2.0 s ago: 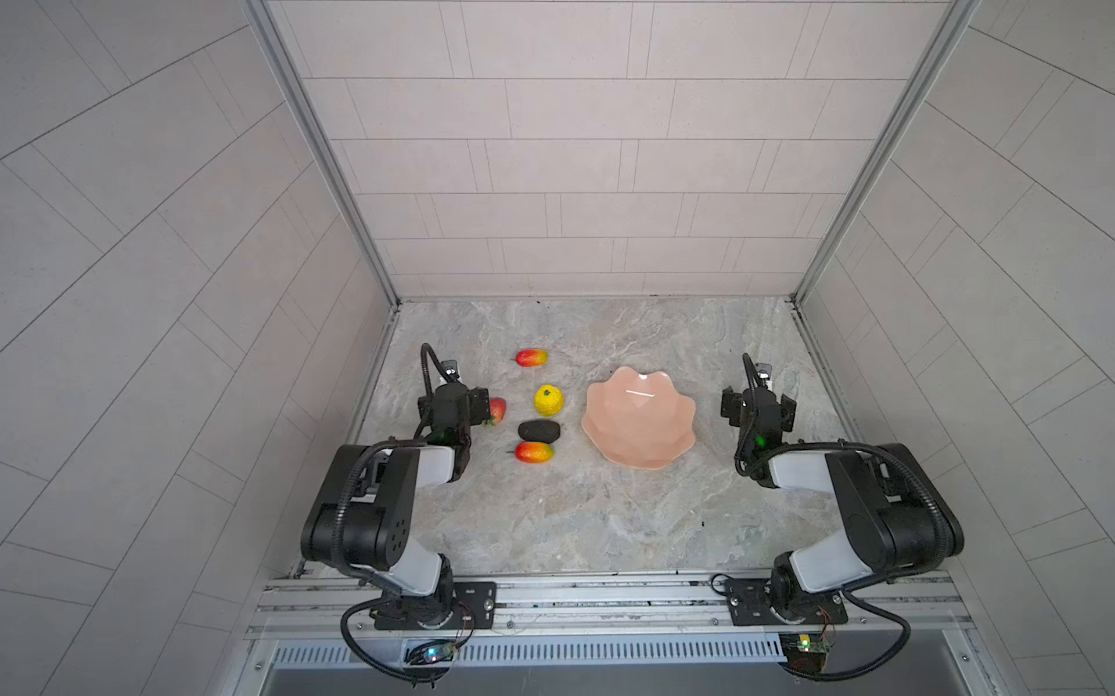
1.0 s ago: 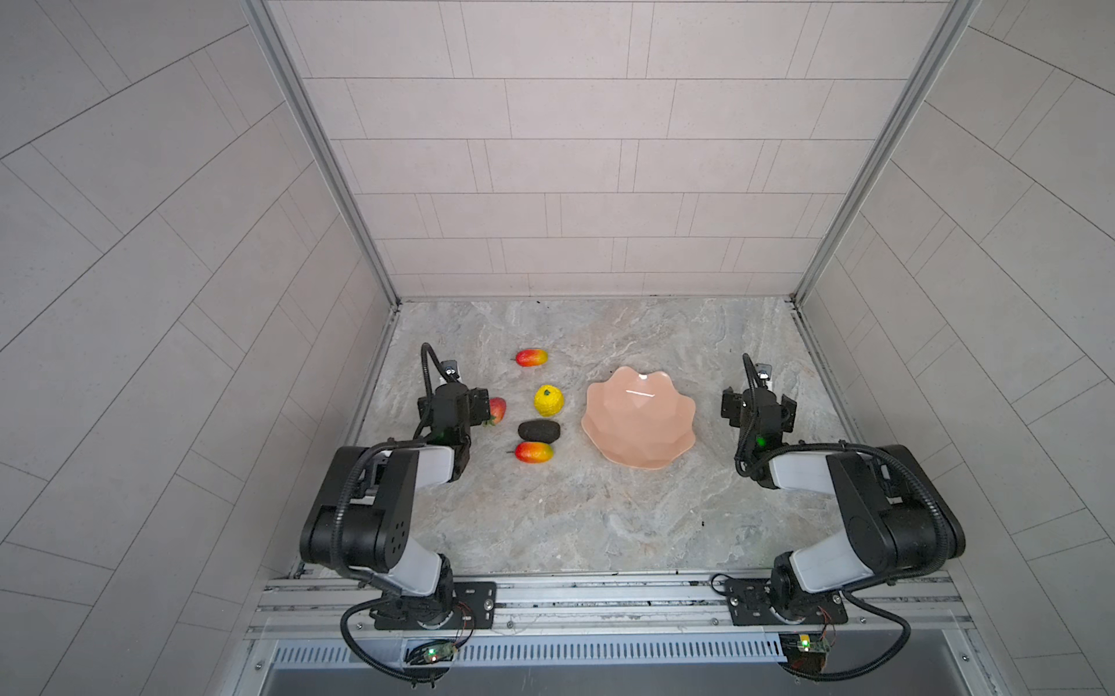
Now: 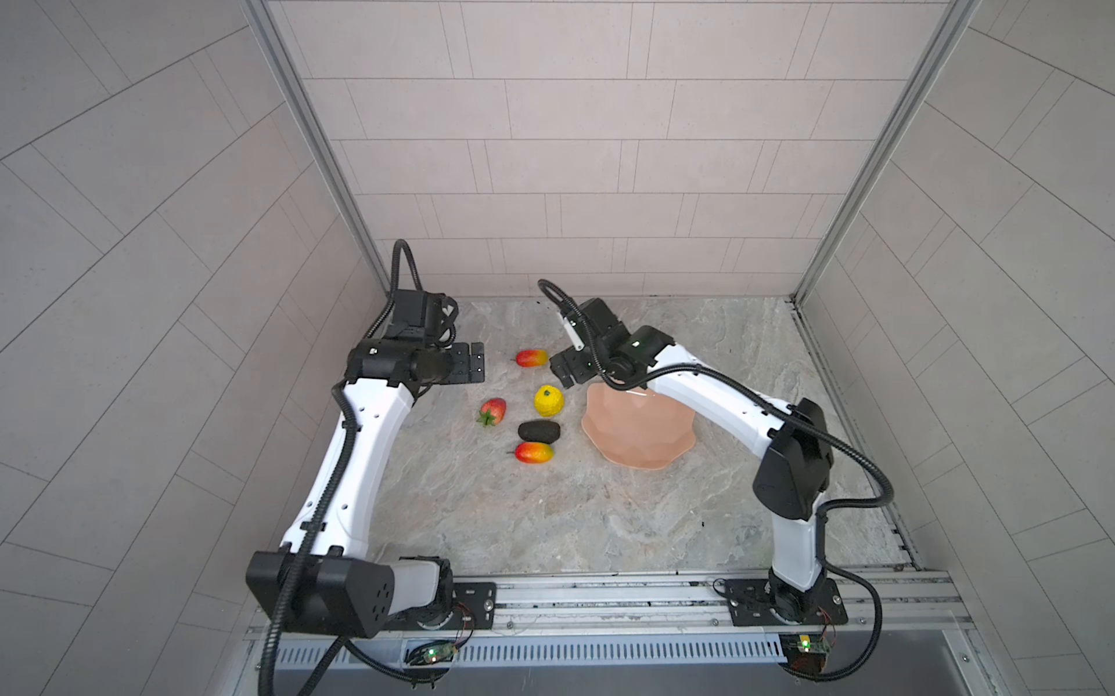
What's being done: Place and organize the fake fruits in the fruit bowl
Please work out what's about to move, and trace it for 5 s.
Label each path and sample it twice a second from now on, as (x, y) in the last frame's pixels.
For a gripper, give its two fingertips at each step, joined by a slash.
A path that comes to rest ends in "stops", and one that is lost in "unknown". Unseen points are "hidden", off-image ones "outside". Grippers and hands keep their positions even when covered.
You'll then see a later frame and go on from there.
yellow apple: (549, 400) (549, 400) (549, 400) (552, 400) (554, 376) (624, 374) (641, 423) (638, 425) (636, 421) (636, 421) hidden
right gripper: (557, 374)/(601, 350) (526, 388)/(566, 364) (530, 397)/(568, 374) (538, 405)/(565, 388) (540, 381)/(566, 367) (610, 379)/(638, 367) (627, 426)/(655, 414) (622, 428)/(653, 416) (611, 414)/(655, 393) (547, 425)/(582, 392) (535, 442)/(556, 407)

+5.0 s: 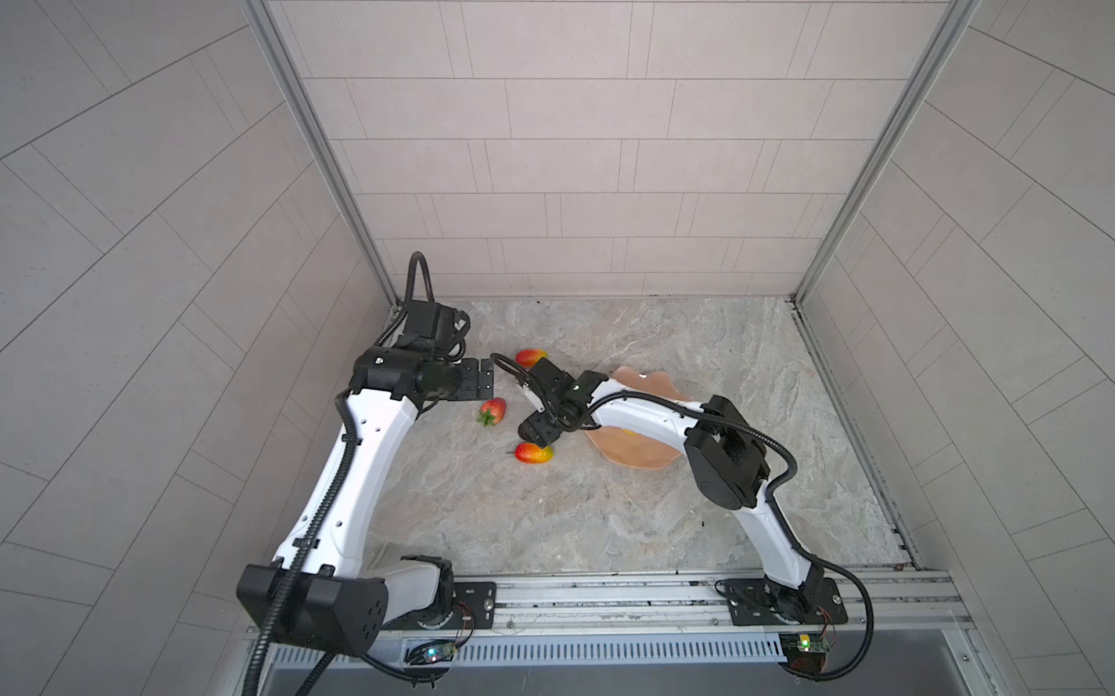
dark avocado: (538, 430) (550, 414) (567, 393) (612, 425) (622, 430) stops
red-yellow mango: (533, 452) (533, 456) (533, 454) (533, 453) (533, 454) (533, 454) (533, 454) (535, 452) (556, 422) hidden (667, 395)
right gripper: (535, 442)/(556, 407) (546, 427)/(564, 401) (562, 405)/(579, 384) (602, 435)/(623, 413) (605, 439)/(633, 411) (579, 433)/(613, 399) (530, 468)/(555, 431) (531, 463)/(544, 442) (554, 432)/(566, 411) (623, 401)/(637, 381) (657, 403)/(671, 385)

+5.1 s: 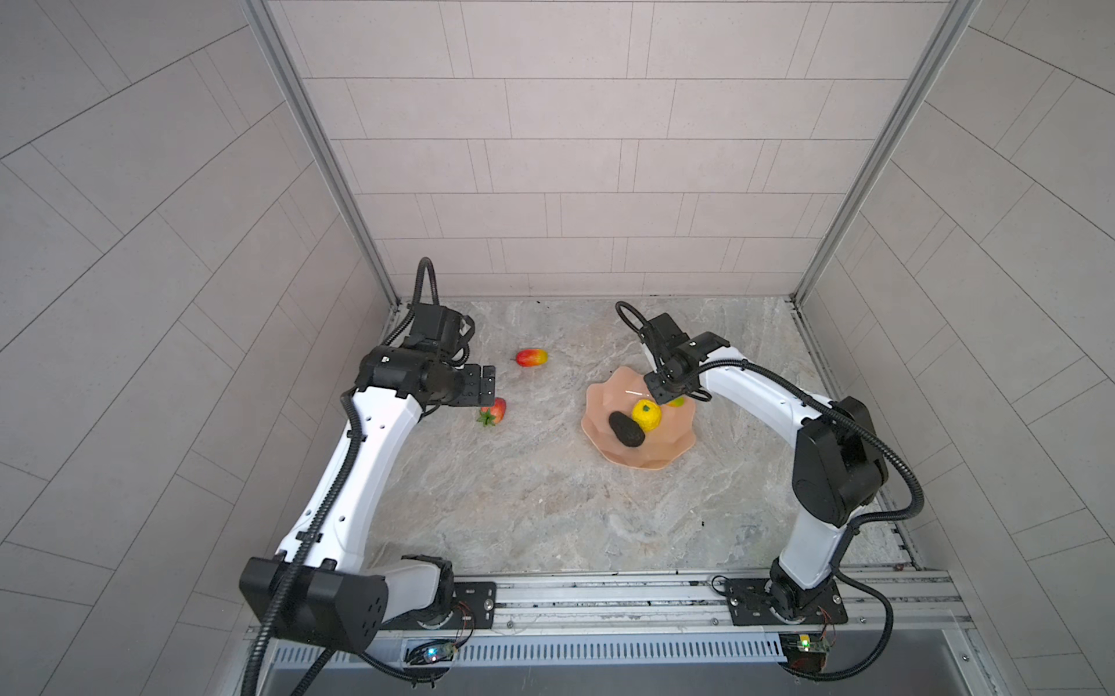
right gripper: (660, 404)/(674, 386) (660, 411)/(674, 393) (657, 411)/(679, 392) (656, 411)/(680, 391) (650, 411)/(682, 390) (624, 400)/(662, 376) (557, 372)/(592, 345) (528, 379)/(553, 345) (511, 358)/(549, 340) (515, 368)/(547, 346) (526, 369)/(540, 347)

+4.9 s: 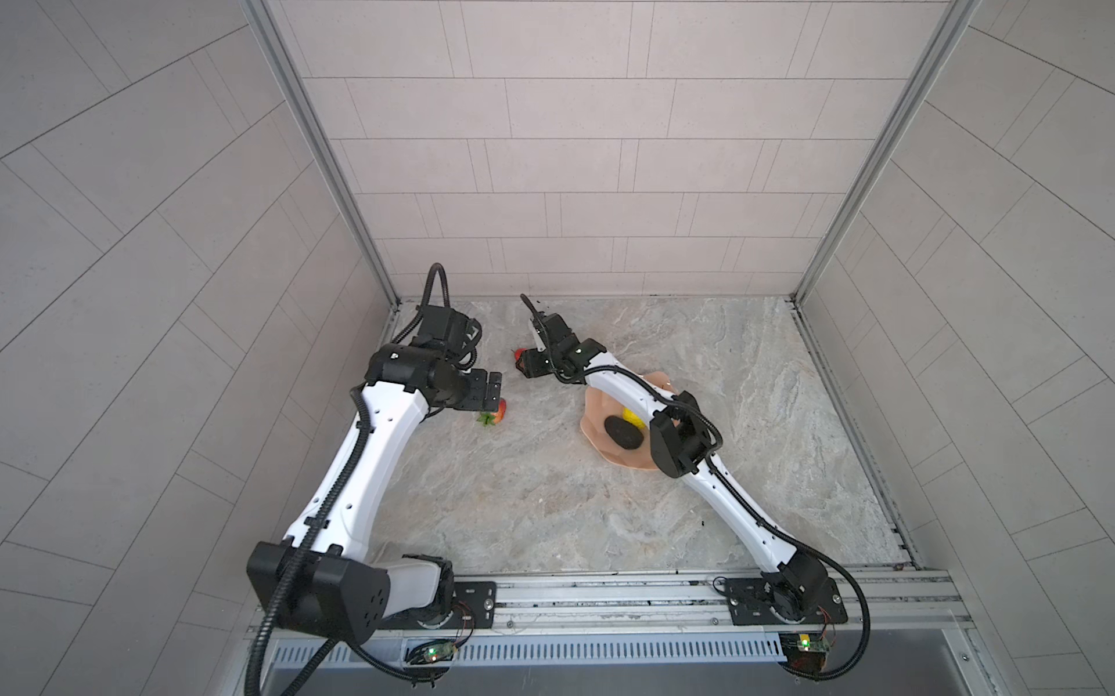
red-yellow mango: (528, 357) (528, 360) (530, 360) hidden (534, 354) (557, 345) (580, 367) (604, 388) (613, 397) (613, 398) hidden
right gripper: (524, 371)/(538, 348) (533, 355)/(549, 339) (525, 351)/(561, 340) (520, 368)/(551, 355) (526, 363)/(548, 354) (550, 355)/(571, 347) (572, 375)/(594, 366) (594, 394)/(618, 385) (599, 402)/(629, 390) (593, 402)/(633, 385) (537, 411)/(574, 385)

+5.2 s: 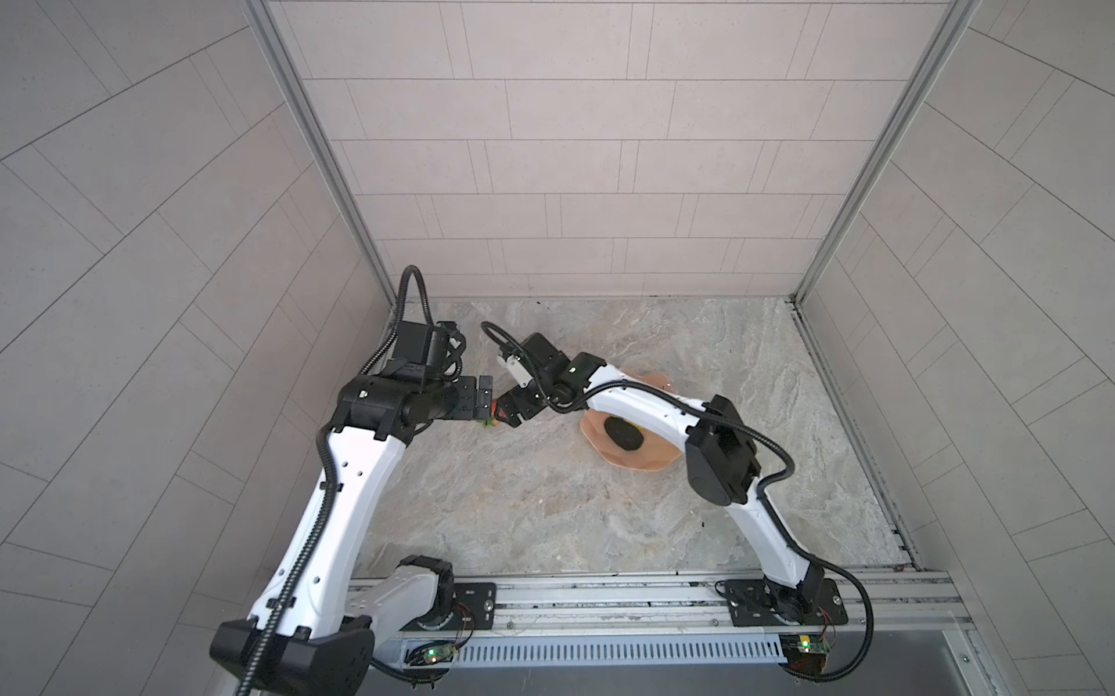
red strawberry: (493, 411) hidden hidden hidden (625, 400) (669, 431) (662, 439) stops
right gripper: (502, 418)/(535, 386) (486, 425)/(502, 400) (522, 416)/(539, 391) (558, 407)/(577, 383) (618, 415)/(640, 394) (660, 443)/(683, 425) (654, 451)/(677, 432) (688, 425)/(733, 420) (716, 409)/(776, 416) (720, 412)/(780, 419) (716, 404)/(777, 411)

